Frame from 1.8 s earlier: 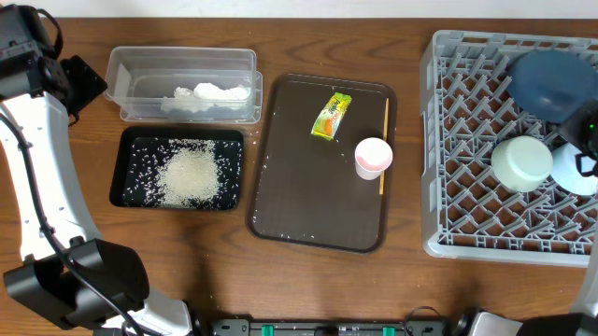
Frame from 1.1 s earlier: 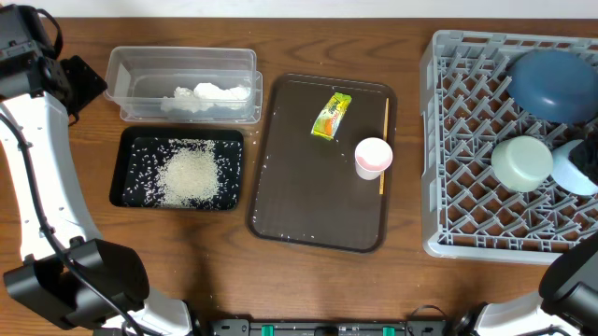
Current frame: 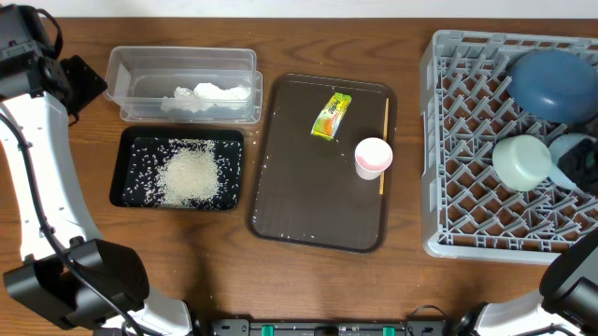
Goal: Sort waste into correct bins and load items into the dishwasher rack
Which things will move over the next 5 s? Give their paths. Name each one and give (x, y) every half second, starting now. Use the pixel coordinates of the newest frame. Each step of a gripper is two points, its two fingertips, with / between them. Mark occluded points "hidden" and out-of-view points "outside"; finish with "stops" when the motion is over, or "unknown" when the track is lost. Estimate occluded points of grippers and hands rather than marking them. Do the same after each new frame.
right gripper: (559, 164)/(563, 157) (573, 153)/(577, 147) (578, 143)/(582, 136) (569, 144)/(573, 137) (564, 143)/(568, 136) (566, 120)/(570, 112) (492, 83)/(502, 68) (380, 84)/(400, 80) (353, 103)/(377, 101) (347, 123)/(375, 119) (342, 143)/(372, 138)

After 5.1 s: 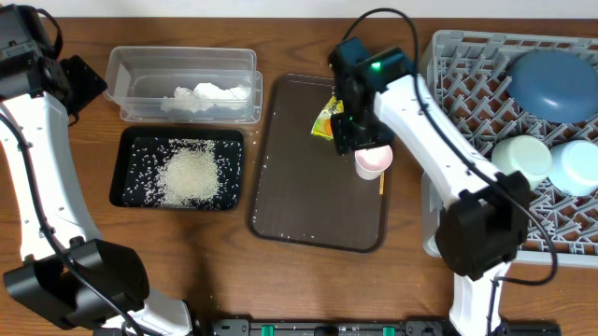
pink cup: (373, 158) (373, 158) (378, 146) (387, 126) (431, 81) (491, 61) (531, 73) hidden (596, 116) (596, 120) (596, 122)
right gripper: (341, 147)/(372, 142) (337, 157)/(368, 150) (346, 146)/(371, 140) (362, 122)/(377, 119) (413, 77)/(422, 75) (495, 52)/(502, 59) (542, 63)/(548, 70) outside outside outside outside

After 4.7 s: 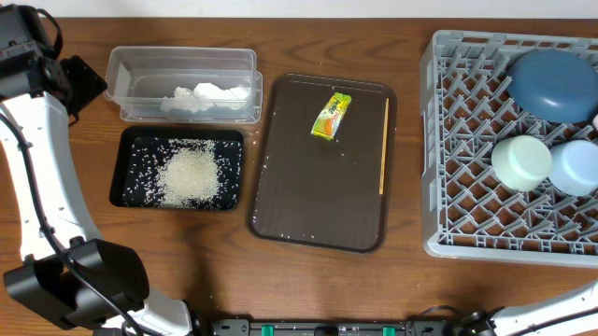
pink cup: (596, 122) (596, 121) (596, 120) (596, 120) (596, 120) (596, 128) (596, 137) (596, 137) hidden hidden hidden

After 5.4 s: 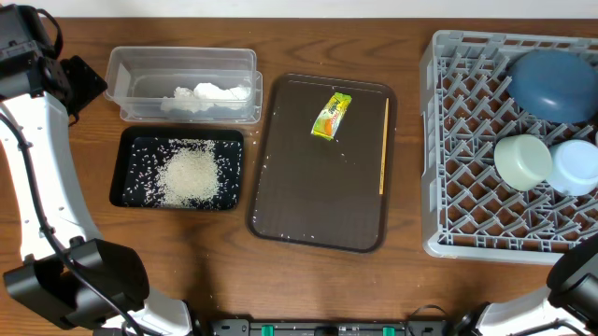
right gripper: outside outside outside outside (538, 118)/(542, 110) (512, 145)/(515, 138) (501, 154)/(505, 147) (519, 133)/(522, 126) (537, 136)/(541, 130) (555, 148)/(558, 141) (558, 142)/(562, 136)

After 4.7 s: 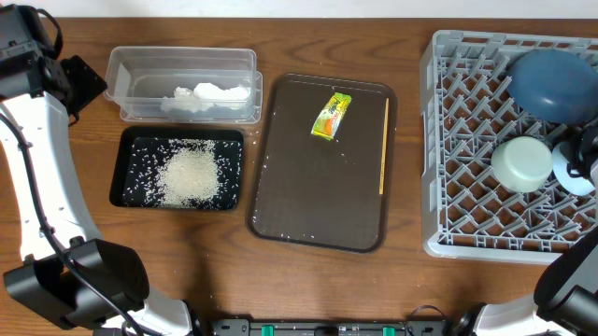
right gripper: (562, 152)/(565, 146) (556, 136)/(560, 129) (524, 111)/(529, 103) (435, 76)/(443, 71) (368, 91)/(392, 90) (358, 107)/(388, 108) (361, 121)/(395, 124) stops

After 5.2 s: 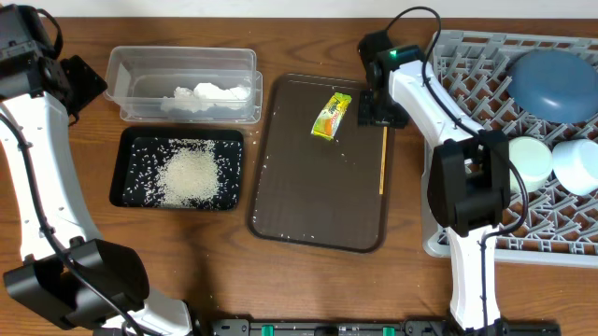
wooden chopstick: (384, 147) (381, 147) (376, 147) (425, 113) (472, 88) (458, 109) (446, 122) stops
right gripper: (363, 123)/(394, 126) (372, 128)/(386, 129) (373, 131)/(381, 131) (424, 97)/(431, 98) (472, 69)/(479, 71) (458, 86)/(465, 88) (426, 102)/(438, 104) (372, 117)/(394, 117) (318, 133)/(351, 130) (315, 141)/(342, 128) (309, 148)/(323, 137)

